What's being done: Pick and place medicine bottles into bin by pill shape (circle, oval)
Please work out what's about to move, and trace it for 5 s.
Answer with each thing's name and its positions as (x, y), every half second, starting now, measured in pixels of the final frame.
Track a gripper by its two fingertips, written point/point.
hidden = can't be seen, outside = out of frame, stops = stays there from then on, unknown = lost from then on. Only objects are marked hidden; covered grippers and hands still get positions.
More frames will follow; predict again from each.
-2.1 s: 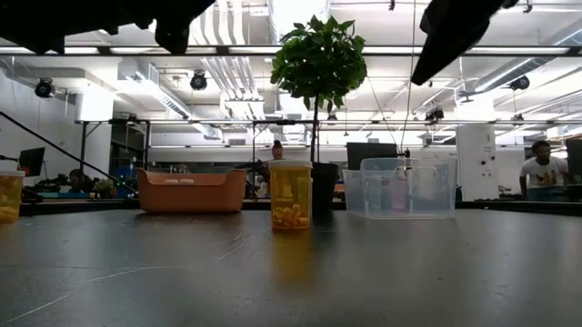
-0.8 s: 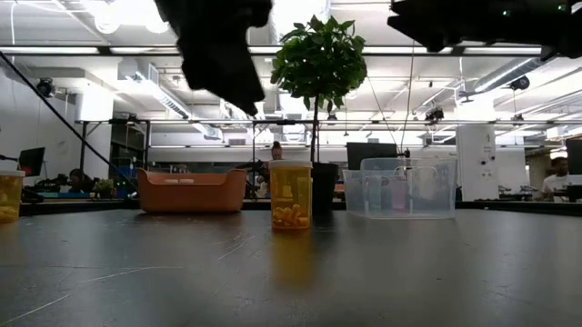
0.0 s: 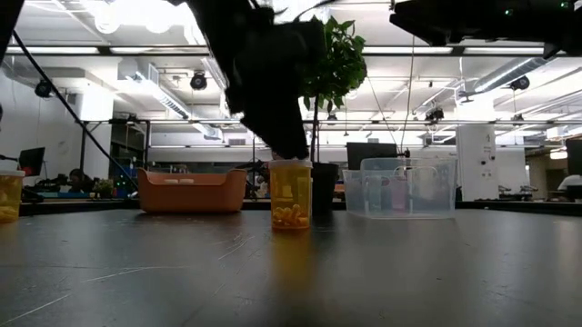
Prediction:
wide amber pill bottle: (291, 194) (291, 194) (252, 163) (213, 133) (185, 164) (177, 168) (178, 185) (177, 188) stops
left gripper: (301, 162)/(307, 154) (301, 176)/(296, 172) (261, 149)/(251, 146) (221, 121)/(206, 120) (195, 154)/(176, 150) (187, 158)/(169, 153) (188, 176)/(169, 172) (187, 178)/(168, 173) (188, 179)/(168, 174) (192, 175)/(171, 170) (219, 128)/(199, 134)
right gripper: (389, 19)/(394, 6) (389, 19)/(394, 6) (389, 19)/(394, 6) (389, 19)/(394, 6) (389, 19)/(394, 6) (389, 19)/(394, 6) (389, 19)/(394, 6) (389, 19)/(394, 6) (389, 19)/(394, 6) (389, 22)/(394, 9) (388, 29)/(390, 20)

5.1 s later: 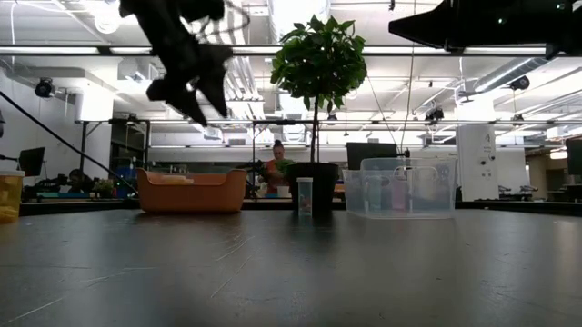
left gripper: (226, 117)/(206, 126) (174, 84)/(172, 83) (164, 62)/(169, 57) (182, 46)/(186, 41) (174, 53)/(178, 47) (148, 73)/(147, 68) (62, 140)/(40, 136) (32, 170)/(0, 165) (22, 178)/(0, 174) (19, 186)/(0, 181) (22, 190)/(4, 183)
right gripper: (388, 30)/(389, 23) (390, 27)/(394, 10) (393, 19)/(399, 3) (397, 7)/(402, 0) (367, 23)/(366, 3) (338, 39)/(332, 10) (325, 54)/(314, 33) (329, 65)/(316, 46) stops

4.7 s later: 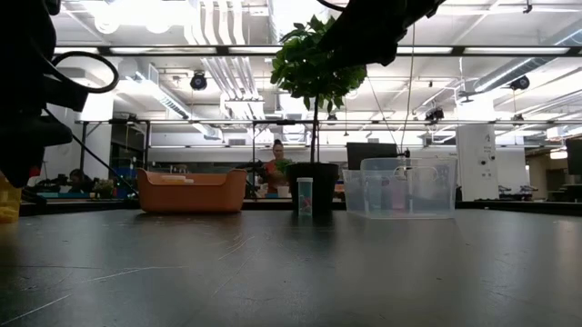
slim amber pill bottle: (8, 197) (14, 197) (20, 197) (24, 197) (28, 197) (120, 164) (277, 134) (349, 98) (356, 94) (366, 86) (372, 88)
left gripper: (19, 189)/(0, 183) (24, 190)/(6, 184) (29, 192)/(13, 185) (33, 193)/(18, 186) (37, 193)/(22, 186) (124, 154)/(110, 151) (279, 123)/(270, 118) (349, 87)/(353, 80) (355, 82)/(359, 75) (363, 74)/(367, 67) (326, 66)/(331, 58)
right gripper: (329, 65)/(316, 46) (330, 66)/(317, 47) (330, 66)/(317, 48) (332, 68)/(320, 49) (336, 72)/(324, 51) (361, 76)/(356, 55) (404, 82)/(396, 76) (391, 93)/(387, 88) (367, 94)/(363, 85) (365, 94)/(360, 89) (372, 97)/(369, 90)

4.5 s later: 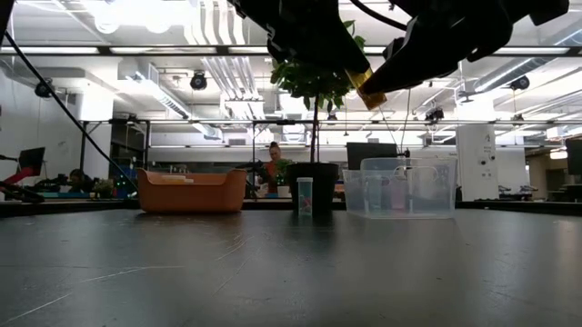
slim amber pill bottle: (366, 86) (372, 88) (378, 89) (383, 99) (385, 143) (386, 174) (386, 195) (387, 205) stops
left gripper: (363, 74)/(367, 67) (326, 66)/(331, 58) (289, 59)/(294, 50) (257, 54)/(262, 43) (244, 54)/(248, 43) (236, 54)/(240, 44) (236, 54)/(240, 44) (235, 58)/(239, 46) (234, 61)/(238, 49) stops
right gripper: (365, 94)/(360, 89) (372, 97)/(369, 90) (380, 100)/(378, 92) (387, 110)/(385, 102) (391, 151)/(384, 146) (392, 181)/(383, 178) (388, 179)/(379, 175) (373, 155)/(368, 150) (337, 130)/(333, 125) (315, 110)/(310, 101) (315, 110)/(311, 102)

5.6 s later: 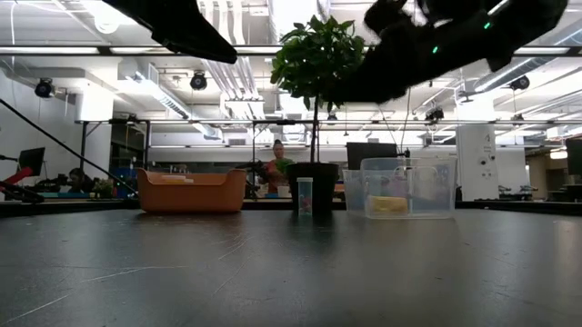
small clear bluish pill bottle: (305, 196) (305, 196) (305, 196) (305, 196) (305, 196) (305, 196) (306, 195) (309, 174) (287, 123) (237, 139) (218, 159)
left gripper: (233, 64)/(236, 53) (256, 61)/(261, 48) (318, 95)/(321, 85) (322, 153)/(312, 148) (319, 181)/(305, 178) (313, 188)/(300, 185) (314, 184)/(303, 182) (319, 163)/(308, 161) (296, 113)/(286, 111) (246, 133)/(235, 131) (227, 154)/(215, 152)
right gripper: (325, 101)/(322, 94) (367, 63)/(370, 53) (388, 50)/(393, 39) (388, 61)/(390, 55) (388, 66)/(389, 62) stops

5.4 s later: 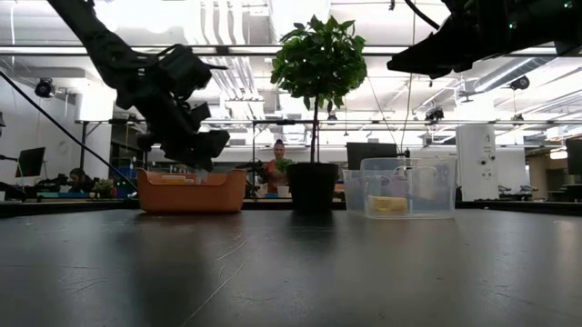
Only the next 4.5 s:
small clear bluish pill bottle: (202, 174) (203, 174) (205, 173) (206, 173) (209, 180) (210, 183) (210, 183) (210, 190) hidden hidden
left gripper: (211, 171)/(199, 169) (213, 170)/(200, 169) (215, 170)/(202, 168) (216, 170)/(203, 168) (218, 175)/(204, 173) (218, 177)/(205, 175) (218, 177)/(205, 175) (221, 176)/(204, 174) (225, 149)/(208, 151) (232, 100)/(219, 107)

